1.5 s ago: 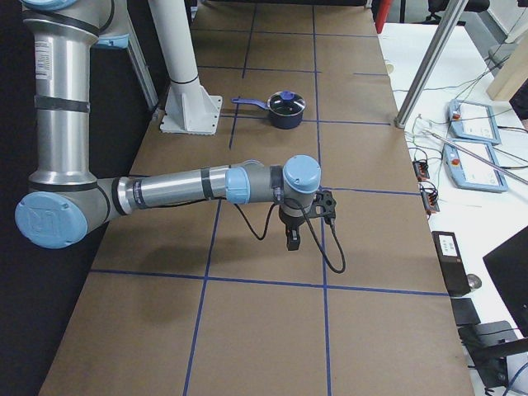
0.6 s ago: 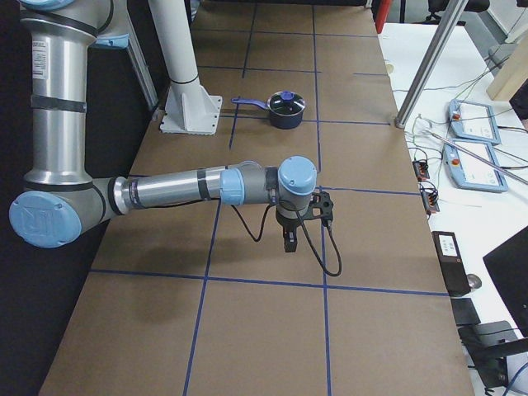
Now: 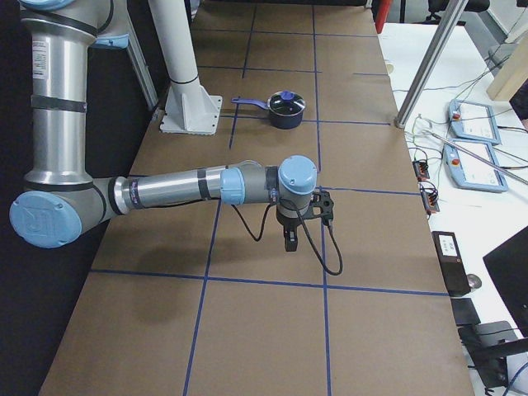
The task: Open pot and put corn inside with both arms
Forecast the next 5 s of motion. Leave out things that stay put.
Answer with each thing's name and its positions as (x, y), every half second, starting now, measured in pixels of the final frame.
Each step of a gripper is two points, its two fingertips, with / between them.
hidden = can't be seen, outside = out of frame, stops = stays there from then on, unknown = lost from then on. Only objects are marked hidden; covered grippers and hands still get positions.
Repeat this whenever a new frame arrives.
glass lid with blue knob: (286, 102) (286, 102) (286, 102) (286, 102) (286, 102) (286, 102) (286, 102) (288, 100) (292, 92) (289, 87) (286, 82)
robot's left gripper: outside outside/(290, 3) (289, 19)/(287, 25) (281, 59)/(283, 67) (285, 80)/(290, 90) (280, 89)/(287, 100) (282, 93)/(289, 104) (281, 96)/(287, 106) (286, 90)/(290, 97) (287, 63)/(288, 70) (285, 65)/(285, 72)

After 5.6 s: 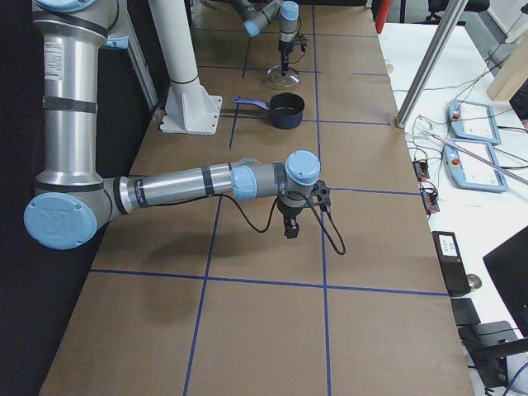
yellow corn cob: hidden (258, 191) (258, 191) (258, 191) (258, 191) (258, 191) (261, 178) (271, 145) (289, 101) hidden hidden
robot's left gripper: (280, 71)/(281, 78) (279, 72)/(279, 79) (280, 63)/(281, 72) (282, 55)/(283, 64) (281, 54)/(283, 63) (281, 54)/(284, 63) (281, 53)/(284, 62) (283, 45)/(286, 52) (283, 42)/(285, 49) (282, 42)/(285, 49) (283, 34)/(283, 42)
robot's right gripper: (281, 208)/(287, 233) (280, 202)/(286, 226) (280, 178)/(281, 200) (272, 171)/(270, 190) (259, 177)/(258, 195) (256, 186)/(255, 199) (257, 181)/(256, 188) (275, 127)/(273, 134) (288, 99)/(285, 105) (284, 101)/(281, 108) (289, 111)/(283, 127)

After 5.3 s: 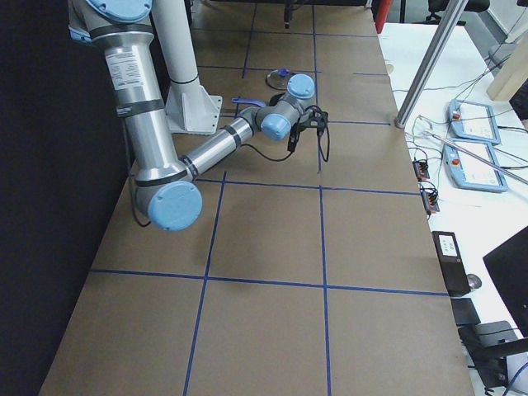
robot's left gripper: (286, 22)/(284, 30) outside/(290, 5) outside/(290, 0) outside/(290, 2) stops
robot's right gripper: (297, 135)/(292, 154) (286, 195)/(287, 219) (272, 235)/(278, 263) (265, 248)/(270, 277) stops

